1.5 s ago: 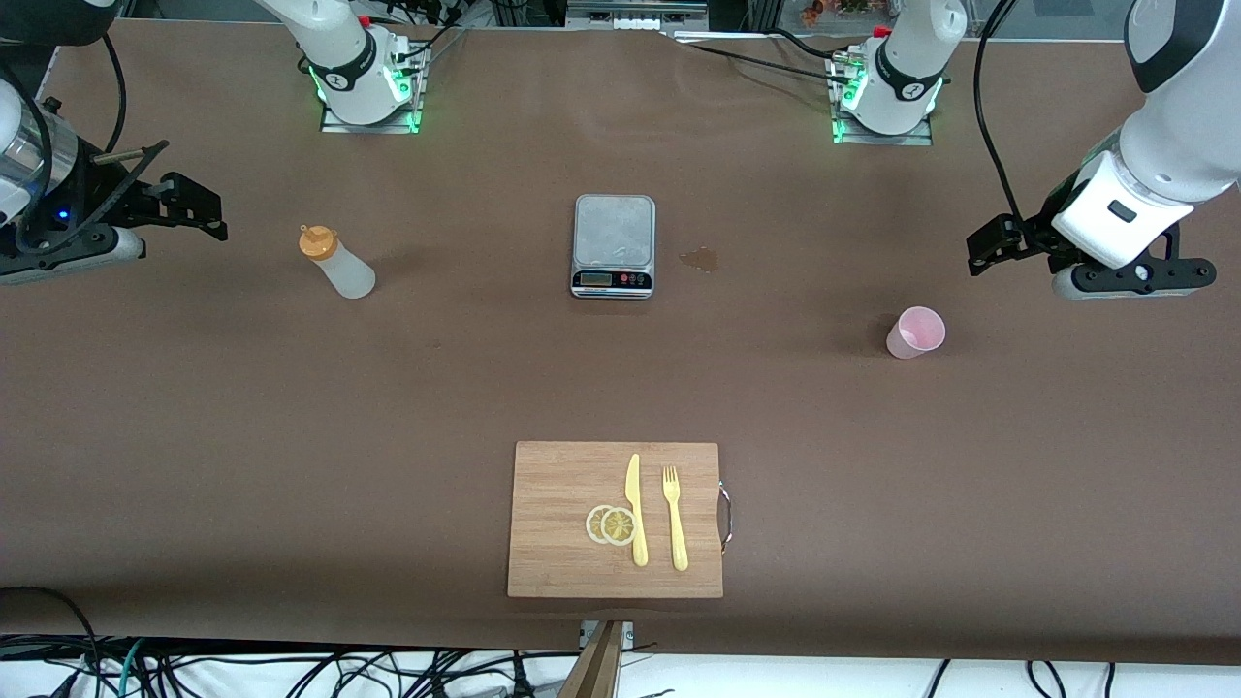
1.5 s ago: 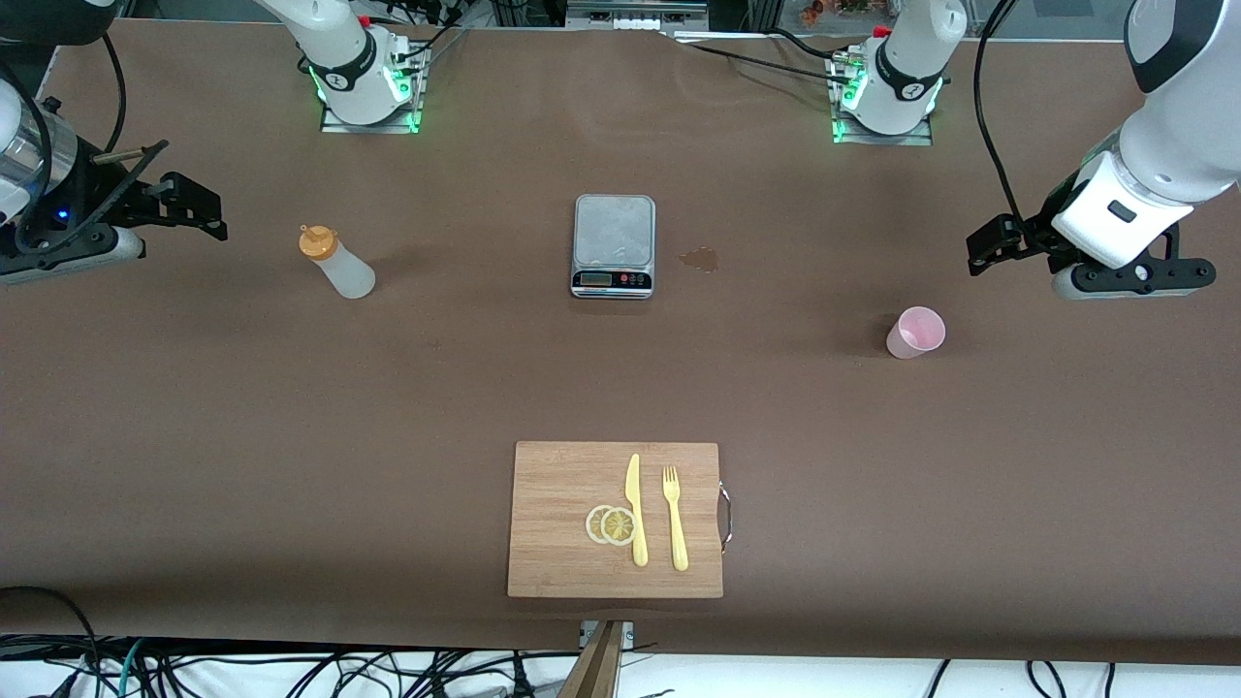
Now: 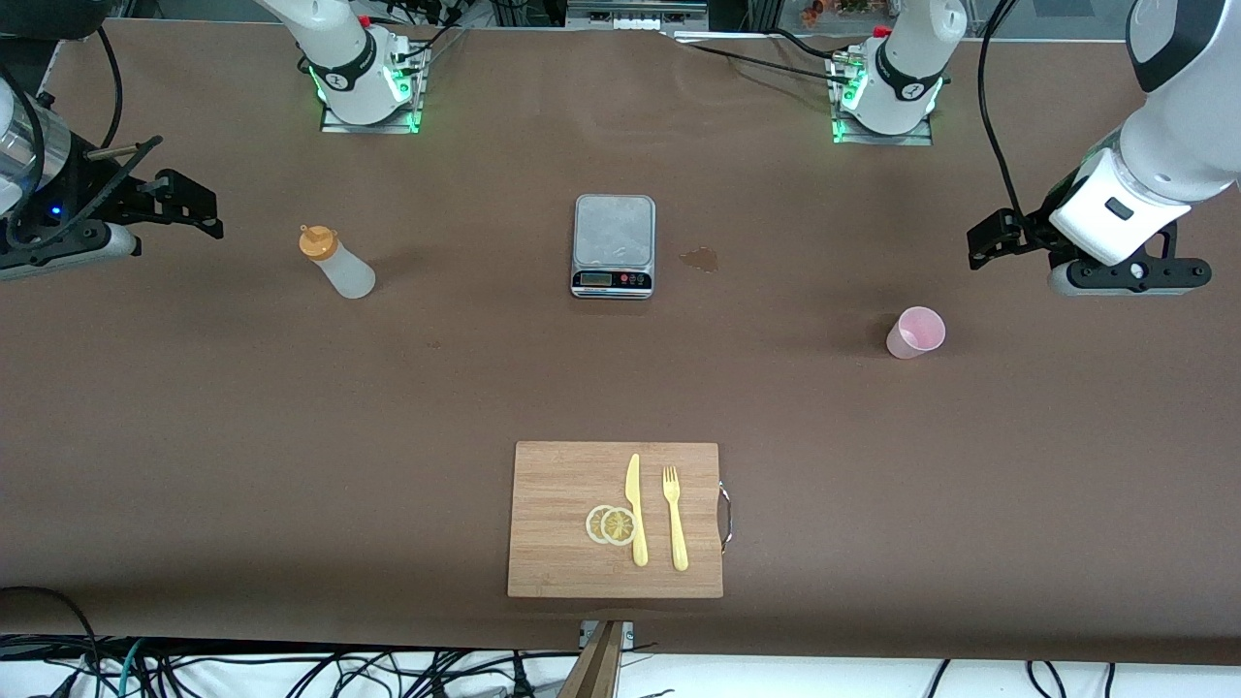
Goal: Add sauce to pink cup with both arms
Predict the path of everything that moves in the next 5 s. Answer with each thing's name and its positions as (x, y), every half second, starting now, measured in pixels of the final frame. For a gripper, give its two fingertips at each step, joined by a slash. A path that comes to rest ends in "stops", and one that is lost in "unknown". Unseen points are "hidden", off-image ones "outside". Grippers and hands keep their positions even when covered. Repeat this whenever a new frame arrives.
robot's left gripper: (980, 258)/(1054, 258) (981, 259)/(1055, 258) (979, 256)/(1052, 255) (973, 257)/(1045, 257) (981, 294)/(1046, 297) (943, 317)/(998, 325) (930, 324)/(976, 332) (937, 327)/(942, 328) (920, 313)/(922, 314) (791, 249)/(793, 250) (650, 223)/(652, 223)

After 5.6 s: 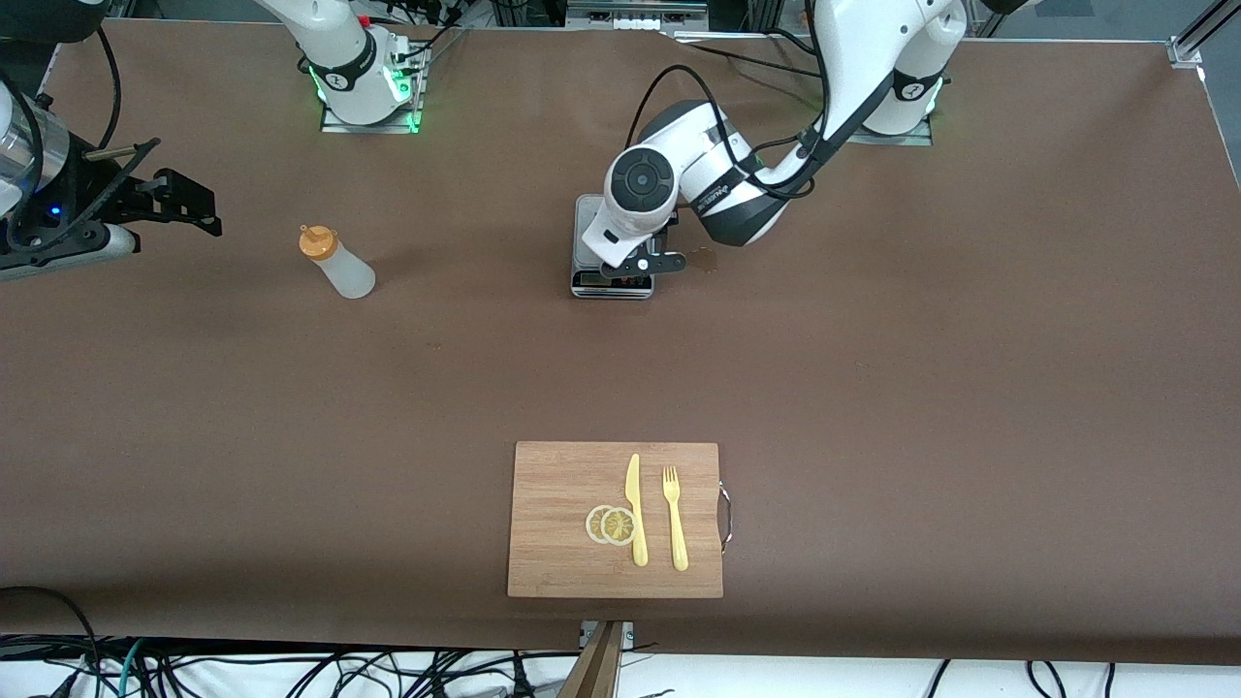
robot's left gripper: (636, 222)/(638, 222) (627, 220)/(636, 219) (613, 224)/(657, 219) (656, 203)/(717, 193) (789, 230)/(860, 227) (954, 252)/(1029, 257) (1008, 242)/(1085, 240) (1006, 231)/(1083, 232) (990, 222)/(1066, 225) (979, 218)/(1055, 222) (980, 218)/(1056, 222)
robot's right gripper: (139, 245)/(215, 230) (141, 245)/(216, 230) (142, 245)/(217, 230) (142, 245)/(217, 230) (142, 243)/(217, 227) (155, 245)/(224, 215) (167, 249)/(223, 207) (197, 265)/(224, 207) (231, 276)/(231, 216) (280, 273)/(270, 223) (310, 277)/(300, 231)

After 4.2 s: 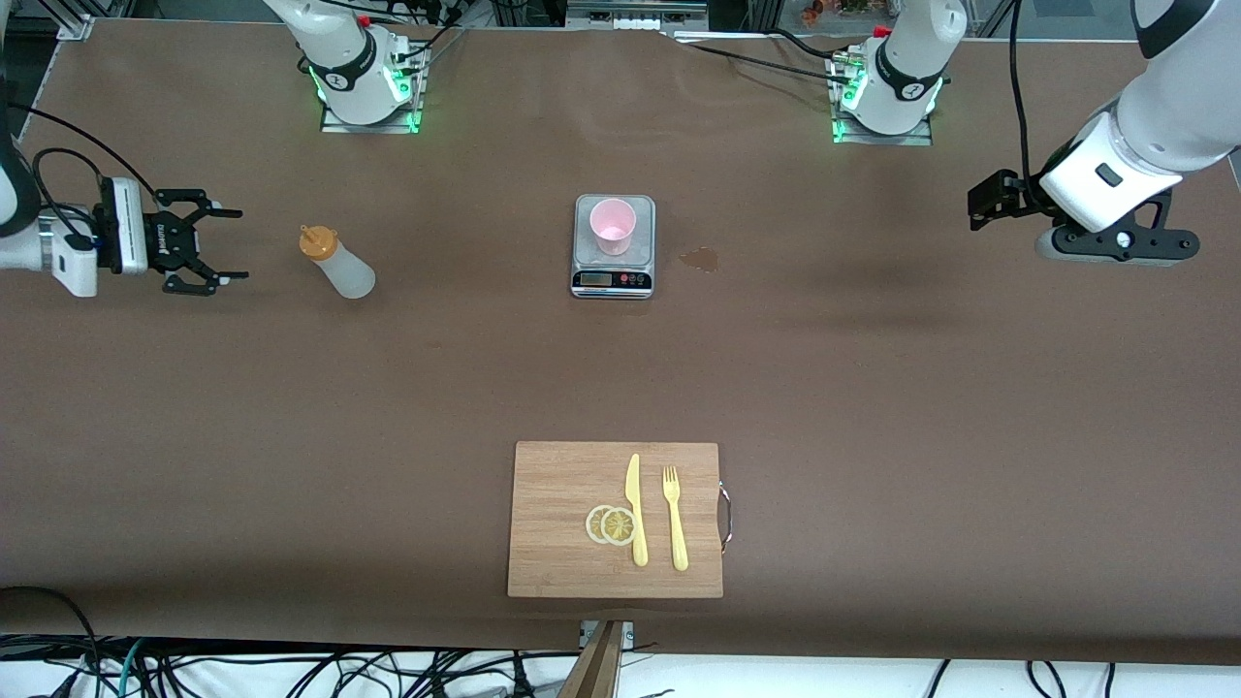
robot's left gripper: (982, 219)/(1058, 223) (979, 218)/(1055, 222) (979, 217)/(1056, 222) (976, 217)/(1053, 222) (973, 216)/(1050, 221) (971, 215)/(1047, 221) (964, 214)/(1041, 221) stops
robot's right gripper: (247, 273)/(241, 217) (293, 275)/(283, 227) (313, 277)/(304, 232) (322, 280)/(314, 234) (333, 284)/(325, 238) (350, 287)/(342, 242) (366, 286)/(357, 241) (372, 283)/(362, 238) (369, 281)/(360, 236) (373, 270)/(368, 244) (371, 266)/(368, 253)

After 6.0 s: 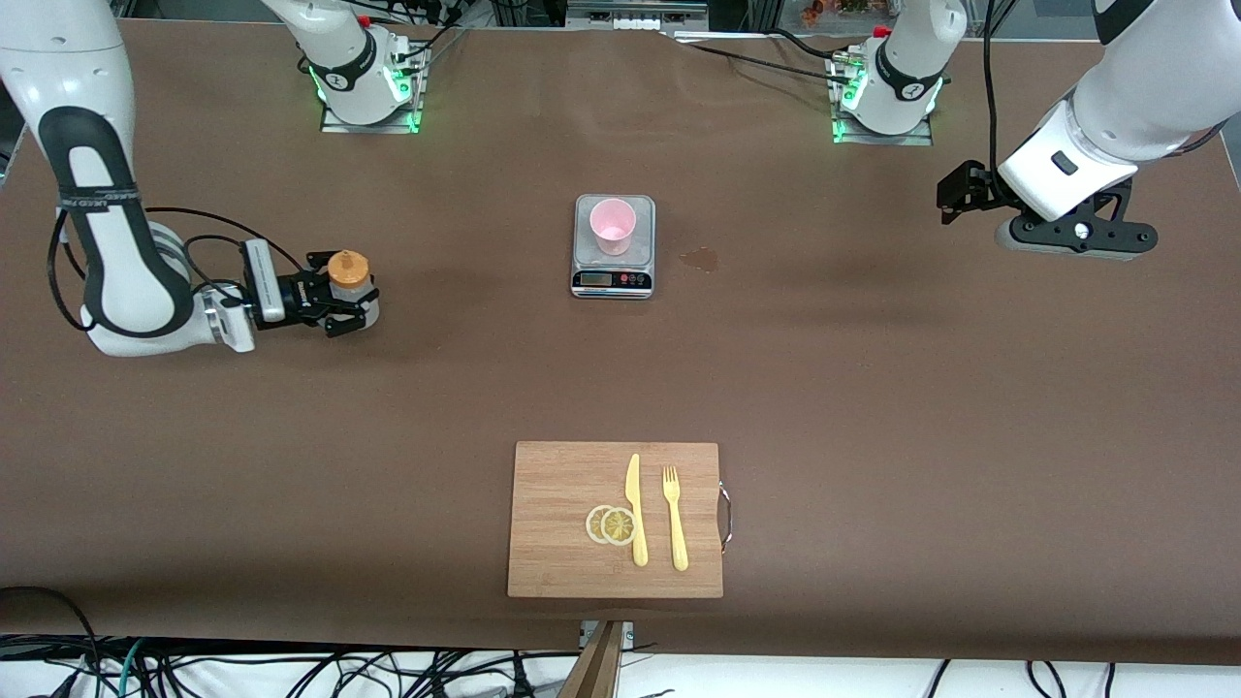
sauce bottle with orange cap: (353, 287) (399, 296) (439, 290) (467, 265) (501, 239) (514, 220) (524, 205) (527, 199) (532, 196) stops
robot's right gripper: (386, 292)/(382, 278) (430, 311)/(427, 296) (469, 304)/(467, 289) (488, 277)/(486, 262) (514, 246)/(515, 232) (518, 227)/(520, 212) (524, 213)/(526, 199) stops

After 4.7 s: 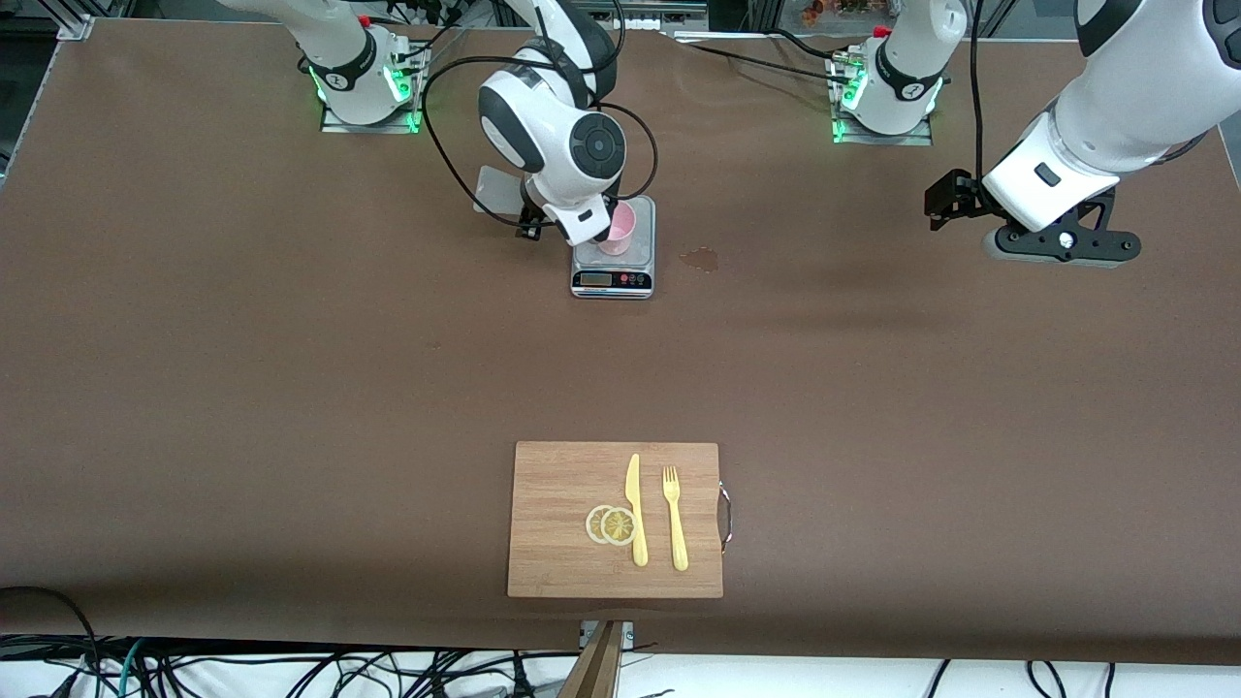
sauce bottle with orange cap: (537, 198) (541, 198) (533, 207) (459, 225) (363, 239) (328, 241) (329, 252) (347, 260) (357, 261) stops
robot's right gripper: (524, 215)/(528, 201) (530, 212)/(534, 198) (532, 215)/(535, 200) (483, 237)/(482, 221) (390, 250)/(385, 233) (352, 244)/(344, 230) (358, 251)/(351, 239) (381, 258)/(374, 246) (387, 255)/(381, 243) (389, 259)/(380, 240) (382, 281)/(364, 237)

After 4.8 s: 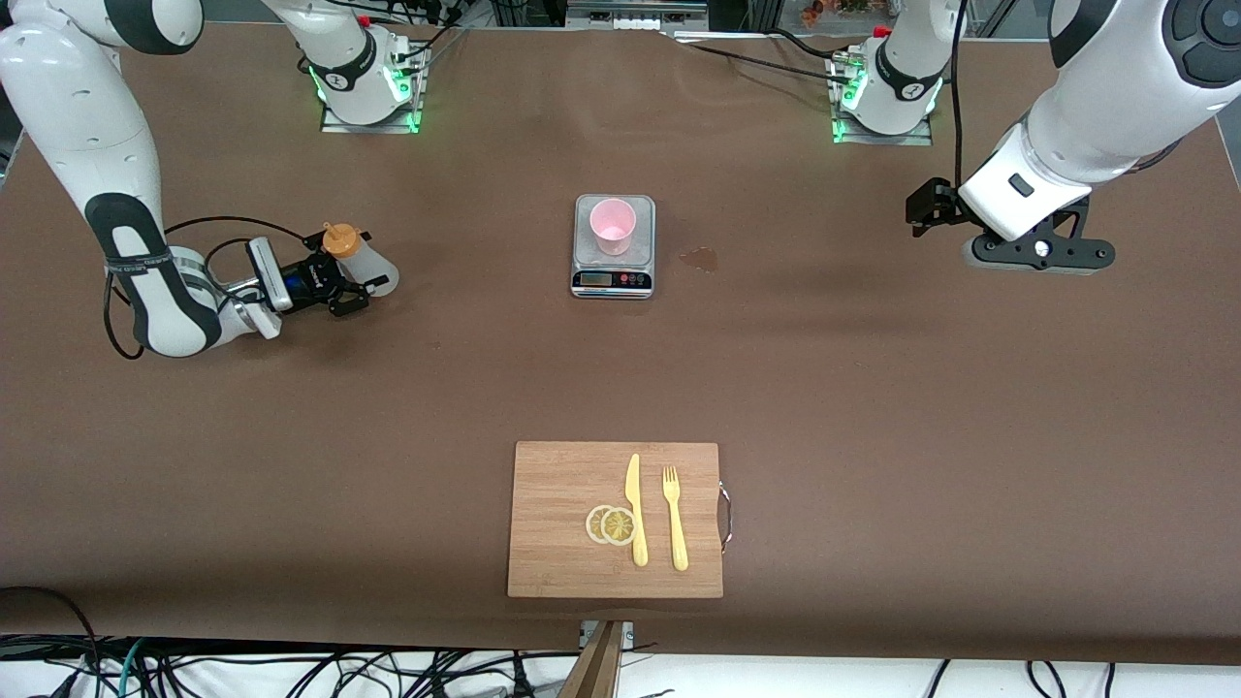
robot's left gripper: (924, 226)/(999, 231) (925, 229)/(1000, 233) (933, 235)/(1009, 238) (983, 230)/(1060, 236) (1009, 216)/(1088, 224) (1012, 206)/(1092, 215) stops
robot's right gripper: (387, 275)/(371, 236) (364, 281)/(346, 237) (301, 280)/(280, 236) (226, 270)/(209, 214) (173, 274)/(177, 209) (138, 265)/(169, 202) (110, 240)/(164, 188) (124, 229)/(190, 191) (135, 217)/(205, 191) (134, 206)/(213, 193) (129, 205)/(209, 194)

